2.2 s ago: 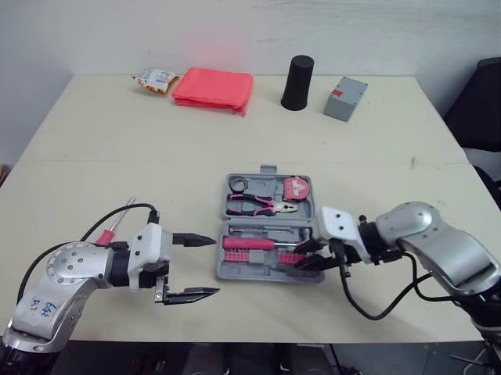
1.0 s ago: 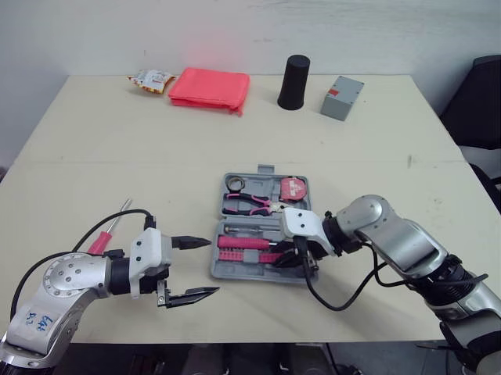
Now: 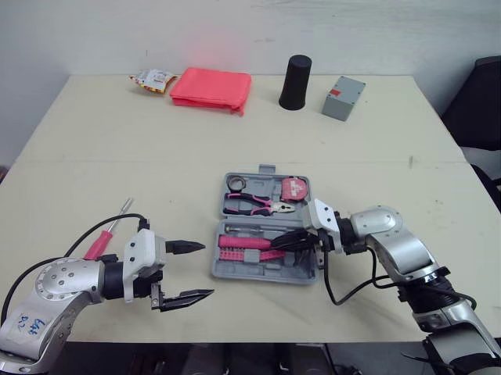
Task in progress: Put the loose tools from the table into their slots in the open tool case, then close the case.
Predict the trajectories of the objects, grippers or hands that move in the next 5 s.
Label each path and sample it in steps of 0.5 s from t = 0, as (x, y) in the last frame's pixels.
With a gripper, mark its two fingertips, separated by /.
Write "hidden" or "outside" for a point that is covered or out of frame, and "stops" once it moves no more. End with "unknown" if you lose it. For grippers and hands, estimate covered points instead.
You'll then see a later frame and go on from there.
pink-handled screwdriver: (105, 237) (105, 237) (105, 237) (105, 237) (101, 240) (117, 231) (149, 212) (181, 193) (249, 239) (267, 262) (268, 266)
left gripper: (206, 247)/(214, 291) (204, 246)/(213, 291) (80, 242)/(110, 269) outside (20, 260)/(36, 277) (69, 242)/(98, 254) (116, 218)/(134, 231) (163, 195)/(171, 208) (229, 234)/(230, 248) (248, 257)/(248, 268) (249, 261)/(250, 272)
right gripper: (269, 243)/(270, 247) (270, 250)/(271, 255) (343, 220)/(337, 232) (421, 206)/(402, 230) (406, 193)/(384, 226) (348, 185)/(337, 229) (342, 187)/(331, 231) (336, 189)/(325, 233) (342, 217)/(337, 262) (351, 225)/(343, 270) (348, 216)/(337, 262)

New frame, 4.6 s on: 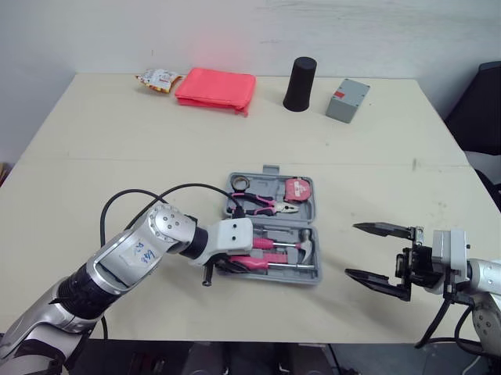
grey tool case: (270, 230) (270, 230) (270, 230) (272, 230) (272, 232) (269, 235) (266, 232) (257, 232) (243, 233) stops
pink-handled hammer: (268, 245) (268, 245) (268, 245) (269, 245) (269, 246) (267, 248) (264, 246) (256, 247) (242, 248) stops
pink-handled screwdriver: (268, 265) (268, 266) (267, 269) (269, 270) (269, 271) (266, 273) (264, 272) (257, 272) (243, 275) stops
left gripper: (249, 260)/(250, 270) (252, 257)/(252, 272) (263, 244)/(260, 272) (264, 264)/(263, 270) (267, 265)/(265, 271) (254, 258)/(253, 262) (211, 222)/(211, 225) (218, 221)/(216, 226) (192, 227)/(191, 230) (161, 213)/(172, 220) (172, 185)/(195, 197)
right gripper: (352, 225)/(344, 270) (347, 215)/(336, 261) (341, 210)/(330, 256) (336, 219)/(328, 265) (342, 232)/(333, 276) (348, 237)/(338, 269) (333, 238)/(331, 247) (305, 226)/(305, 229) (287, 223)/(288, 227) (299, 210)/(293, 218) (291, 197)/(277, 212)

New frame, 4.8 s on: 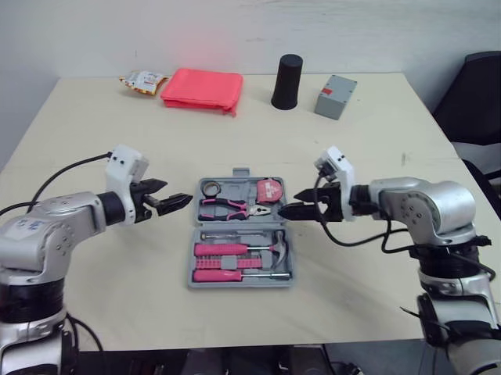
grey tool case: (240, 234) (241, 233) (241, 232) (241, 230) (247, 226) (257, 232) (266, 246) (262, 245) (249, 235) (239, 227) (243, 227)
pink-handled hammer: (240, 248) (240, 248) (240, 247) (240, 246) (246, 239) (252, 239) hidden hidden hidden hidden hidden
pink-handled screwdriver: (241, 276) (241, 275) (241, 274) (241, 273) (249, 264) (258, 261) hidden hidden hidden hidden hidden
left gripper: (168, 183)/(193, 196) (180, 189)/(198, 198) (192, 194)/(202, 201) (204, 200)/(207, 203) (202, 200)/(204, 204) (191, 208)/(197, 218) (152, 202)/(160, 212) (199, 188)/(201, 193) (208, 218)/(207, 223) (208, 214)/(208, 218) (259, 205)/(259, 208)
right gripper: (294, 196)/(277, 212) (288, 199)/(277, 211) (283, 202)/(277, 211) (278, 205)/(277, 210) (291, 199)/(286, 204) (308, 201)/(299, 215) (349, 227)/(343, 238) (315, 263)/(313, 267) (283, 247)/(283, 250) (278, 220)/(278, 224) (287, 233)/(287, 237)

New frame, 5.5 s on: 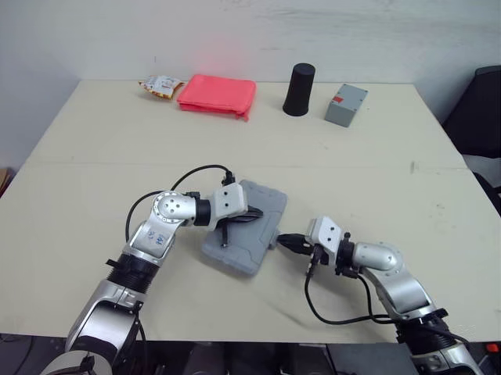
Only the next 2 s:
left gripper: (263, 212)/(263, 215) (258, 214)/(258, 217) (207, 222)/(215, 231) (156, 230)/(172, 245) (104, 237)/(129, 259)
right gripper: (276, 237)/(276, 240) (267, 245)/(267, 248) (300, 228)/(296, 239) (332, 210)/(326, 230) (365, 192)/(355, 220)

